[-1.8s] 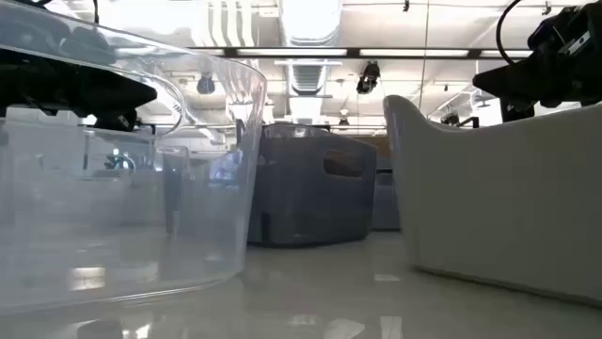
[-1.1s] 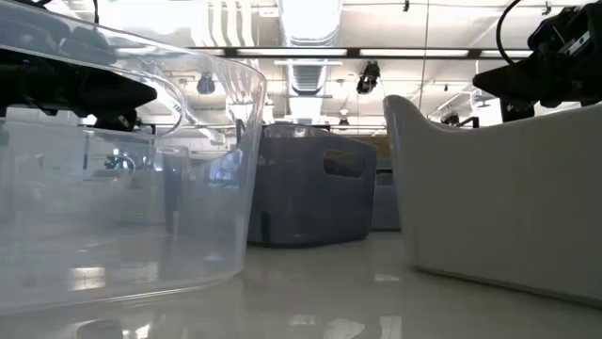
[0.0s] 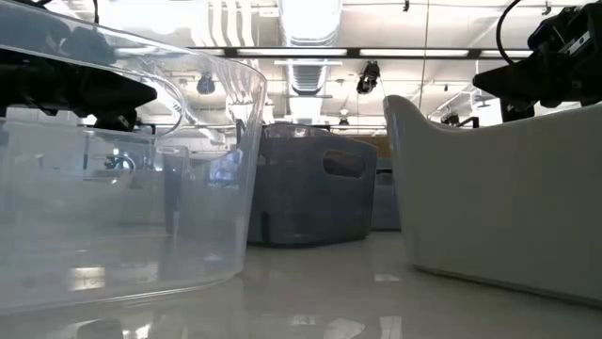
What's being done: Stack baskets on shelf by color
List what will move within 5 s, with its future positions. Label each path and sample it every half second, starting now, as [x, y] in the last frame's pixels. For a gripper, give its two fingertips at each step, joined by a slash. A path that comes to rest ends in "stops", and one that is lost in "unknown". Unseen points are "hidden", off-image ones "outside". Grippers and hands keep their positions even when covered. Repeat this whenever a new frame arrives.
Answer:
clear plastic basket: hidden hidden hidden hidden hidden hidden hidden hidden [531, 99] [485, 103] [426, 109]
robot's right gripper: [473, 99]/[473, 99] [473, 99]/[473, 99] [507, 45]/[506, 46] [484, 99]/[484, 99] [513, 112]/[501, 120] [553, 79]/[536, 95] [589, 114]/[566, 134] outside/[598, 200] [599, 89]/[599, 89] [435, 7]/[435, 7] [414, 93]/[414, 93]

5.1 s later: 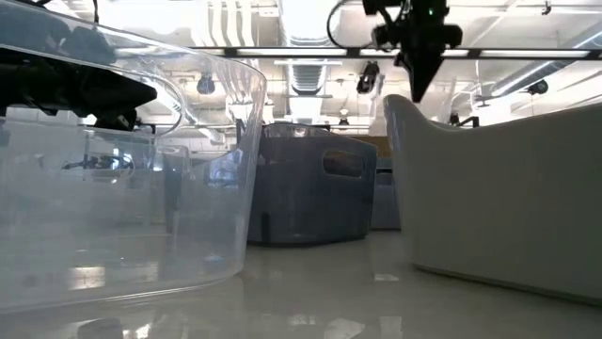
robot's right gripper: [418, 100]/[418, 100] [430, 105]/[429, 105] [442, 83]/[438, 85] [452, 13]/[451, 20] [492, 52]/[483, 59] [437, 69]/[418, 78] [427, 131]/[414, 131] [432, 184]/[428, 183] [536, 143]/[536, 143] [587, 113]/[557, 122] [431, 154]/[442, 152]

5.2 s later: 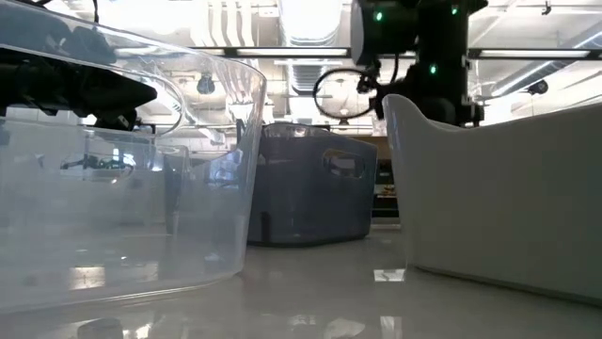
translucent gray basket: hidden [412, 180] [420, 187] [416, 171] [393, 116] [369, 61] [350, 56] [343, 103] [349, 109] stops
robot's right gripper: [440, 184]/[448, 179] [453, 183]/[453, 183] [511, 130]/[497, 133] [409, 149]/[422, 156] [447, 184]/[447, 184] [474, 35]/[474, 35] [354, 40]/[354, 40] [359, 98]/[359, 98] [361, 101]/[361, 101] [375, 100]/[374, 100] [382, 47]/[381, 53]

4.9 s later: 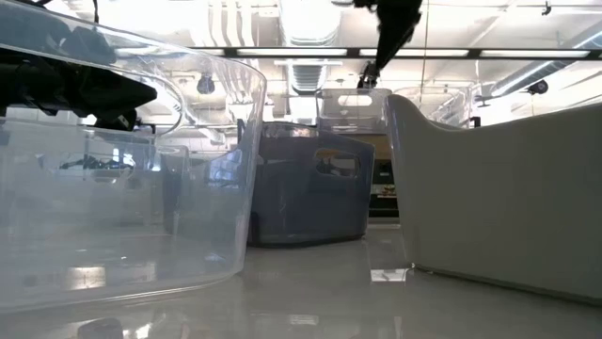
white plastic basket: [150, 195] [150, 195] [150, 195] [150, 195] [150, 195] [150, 195] [150, 195] [150, 195] [150, 192] [153, 156] [182, 81]
robot's left gripper: [153, 102]/[153, 102] [153, 102]/[153, 102] [160, 82]/[160, 82] [161, 16]/[161, 16] [233, 58]/[233, 58] [188, 125]/[188, 125] [155, 133]/[166, 134] [187, 168]/[204, 165] [183, 195]/[186, 195] [170, 126]/[170, 126] [192, 49]/[192, 49]
robot's right gripper: [380, 60]/[380, 65] [412, 10]/[402, 23] [506, 49]/[491, 59] outside [589, 18]/[576, 24] outside outside outside stops

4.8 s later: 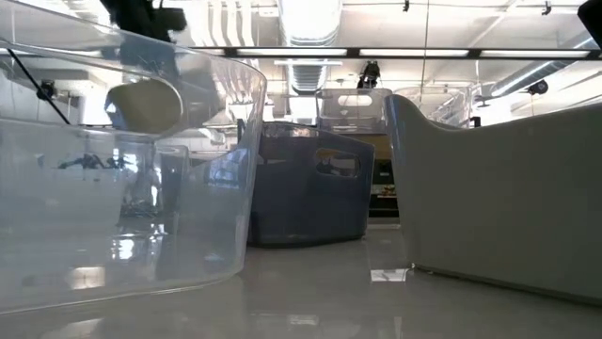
clear plastic basket: [428, 113] [428, 113] [428, 113] [428, 113] [428, 113] [428, 113] [428, 113] [430, 113] [437, 112] [447, 111] [457, 109]
translucent gray basket: [354, 111] [354, 111] [354, 111] [354, 111] [354, 111] [354, 111] [354, 111] [355, 111] [362, 111] [370, 112] [379, 112]
white plastic basket: [157, 106] [219, 43] [313, 40] [327, 51] [317, 44] [283, 34] [271, 61] [274, 92] [280, 99] [290, 99] [299, 100]
robot's left gripper: [181, 76]/[181, 76] outside [267, 15]/[267, 15] [271, 28]/[271, 28] [258, 33]/[257, 33] outside outside [183, 31]/[194, 33] [188, 63]/[197, 66] [232, 83]/[232, 83] [265, 108]/[266, 108]
robot's right gripper: outside outside outside outside/[399, 6] [406, 41]/[405, 42] [336, 12]/[336, 12] [283, 34]/[283, 34] [290, 80]/[290, 80] [293, 84]/[293, 84] stops

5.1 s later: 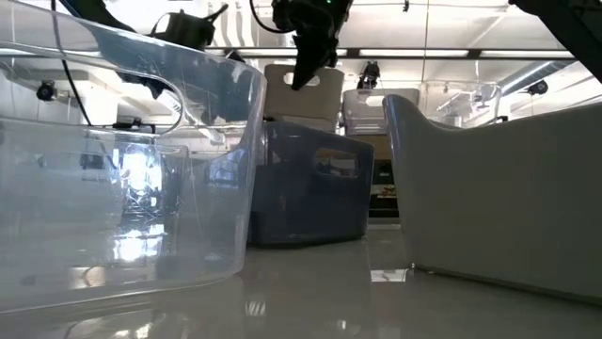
white plastic basket: [301, 100] [348, 98] [395, 97] [390, 124] [351, 171] [315, 190] [306, 190] stops
robot's left gripper: [265, 109]/[266, 108] [231, 72]/[232, 72] [209, 43]/[209, 42] [215, 35]/[215, 35] [217, 29]/[217, 28] [216, 29]/[216, 28] [217, 32]/[217, 31] [218, 36]/[218, 36] [217, 38]/[217, 37] [220, 42]/[220, 42] [220, 45]/[220, 44]
robot's right gripper: [300, 88]/[300, 88] [304, 48]/[304, 48] [414, 29]/[414, 29] [416, 132]/[416, 132] [352, 184]/[352, 184] [324, 187]/[324, 187] [315, 183]/[314, 180] [305, 148]/[305, 148] [351, 149]/[350, 148] [337, 183]/[336, 180] [329, 171]/[329, 171]

